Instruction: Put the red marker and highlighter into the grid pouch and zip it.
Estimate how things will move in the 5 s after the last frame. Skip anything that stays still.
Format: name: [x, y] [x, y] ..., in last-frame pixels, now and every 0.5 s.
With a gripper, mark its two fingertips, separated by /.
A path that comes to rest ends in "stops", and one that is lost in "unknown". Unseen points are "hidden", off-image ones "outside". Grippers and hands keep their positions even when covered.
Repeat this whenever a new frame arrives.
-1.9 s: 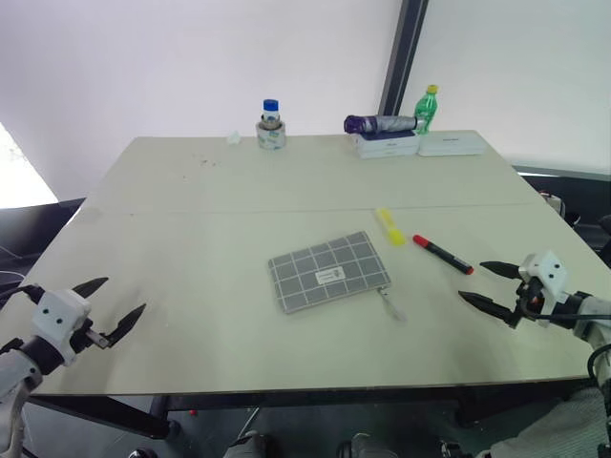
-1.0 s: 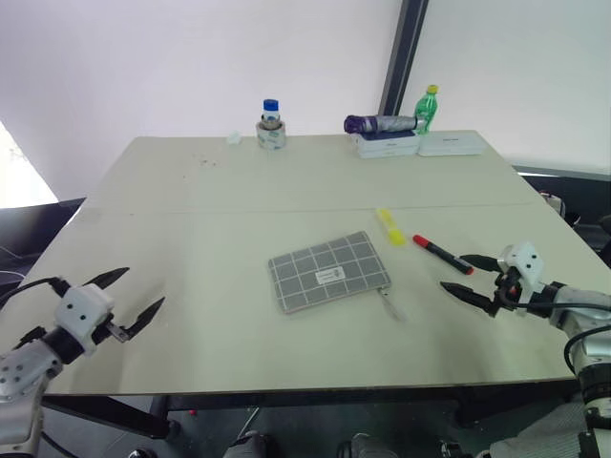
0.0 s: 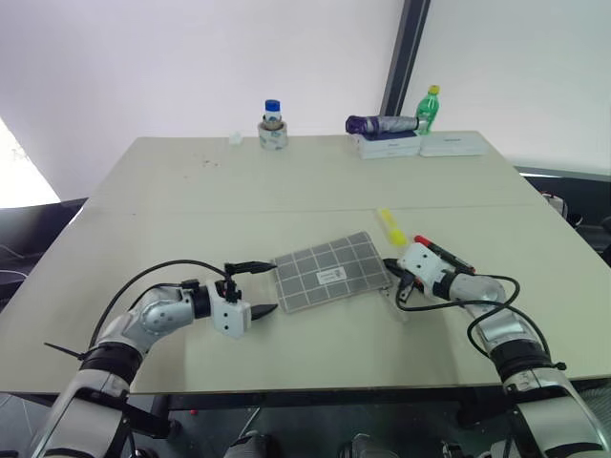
gray grid pouch: [329, 272] [314, 275] [305, 272] [292, 266] [288, 263] [288, 262] [290, 261] [293, 260] [290, 259] [284, 256] [282, 254]
left gripper: [278, 266]/[279, 304] [287, 266]/[284, 302] [290, 277]/[285, 292] [279, 277]/[276, 285] [277, 274]/[274, 283] [278, 272]/[275, 281] [280, 270]/[277, 279] [283, 270]/[280, 279] [282, 268]/[279, 277] [275, 265]/[273, 274] [273, 263]/[271, 272]
right gripper: [382, 261]/[386, 259] [365, 263]/[369, 261] [357, 264]/[361, 261] [364, 262]/[381, 243] [342, 277]/[362, 259] [317, 283]/[329, 273] [286, 291]/[291, 285] [279, 301]/[284, 294] [321, 310]/[326, 270] [357, 274]/[386, 257] [377, 254]/[408, 243]

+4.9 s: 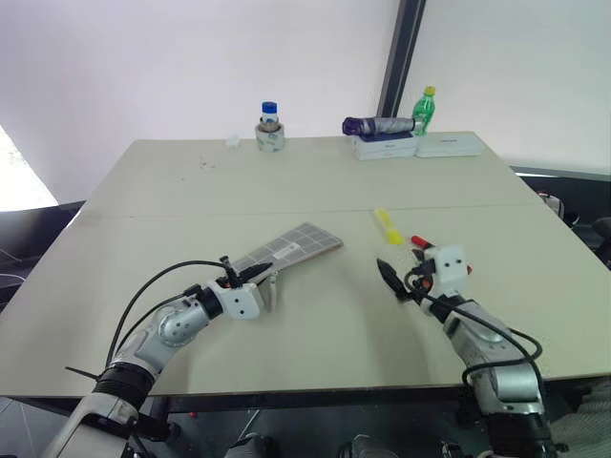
gray grid pouch: [282, 254] [283, 253] [280, 252] [283, 253] [286, 255] [289, 256] [291, 259] [293, 262] stops
yellow highlighter: [390, 226] [390, 226] [390, 225] [368, 241] [347, 257] [323, 269] hidden hidden hidden hidden hidden
left gripper: [273, 263]/[271, 272] [273, 261]/[271, 271] [271, 261]/[269, 271] [274, 263]/[272, 273] [277, 266]/[275, 275] [281, 267]/[279, 277] [282, 270]/[279, 279] [283, 273]/[280, 282] stops
right gripper: [377, 258]/[411, 249] [374, 238]/[397, 221] [383, 235]/[393, 220] [364, 250]/[374, 236] [345, 266]/[354, 252] [322, 279]/[328, 264] [339, 275]/[351, 256] [356, 272]/[374, 248] [378, 273]/[405, 250] [422, 252]/[452, 244] [434, 251]/[450, 246]

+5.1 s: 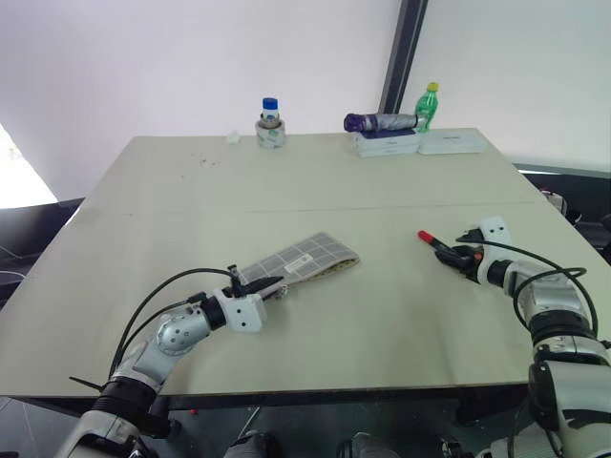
gray grid pouch: [297, 264] [297, 263] [303, 266] [309, 268] [314, 271] [313, 267] [313, 263] [318, 267] [323, 270] [326, 273] [328, 275]
red marker with black barrel: [448, 251] [376, 264] [354, 270] [332, 275] [314, 281] [320, 274] [320, 270] hidden hidden hidden hidden
left gripper: [284, 277]/[282, 285] [285, 275]/[283, 283] [291, 277]/[288, 285] [296, 279]/[293, 287] [301, 281]/[297, 289] [300, 278]/[296, 286] [301, 275]/[297, 283] [304, 276]/[300, 285] [308, 277]/[304, 286] [311, 280]/[307, 289] [310, 282]/[306, 291]
right gripper: [434, 252]/[448, 247] [372, 269]/[377, 262] [350, 275]/[354, 268] [327, 280]/[330, 273] [308, 287]/[312, 272] [326, 294]/[333, 246] [336, 281]/[345, 235] [316, 294]/[330, 259] [295, 307]/[314, 282] [296, 309]/[308, 297] [351, 298]/[354, 295]

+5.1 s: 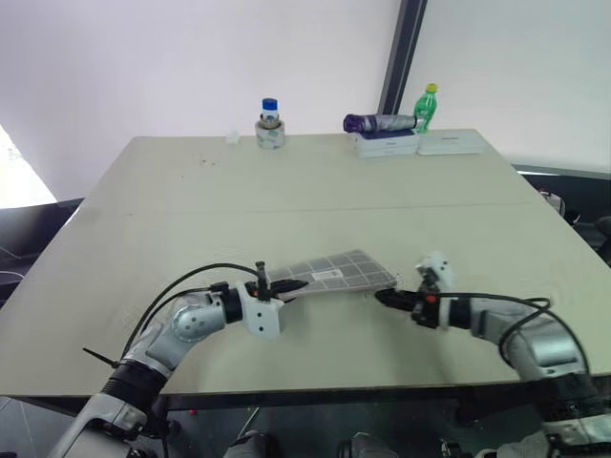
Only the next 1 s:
gray grid pouch: [328, 276] [319, 273] [314, 274]
left gripper: [309, 282]/[305, 291] [270, 246]/[271, 292] [180, 267]/[208, 299]
right gripper: [374, 295]/[377, 292] [380, 288]/[395, 269] [410, 284]/[426, 260]

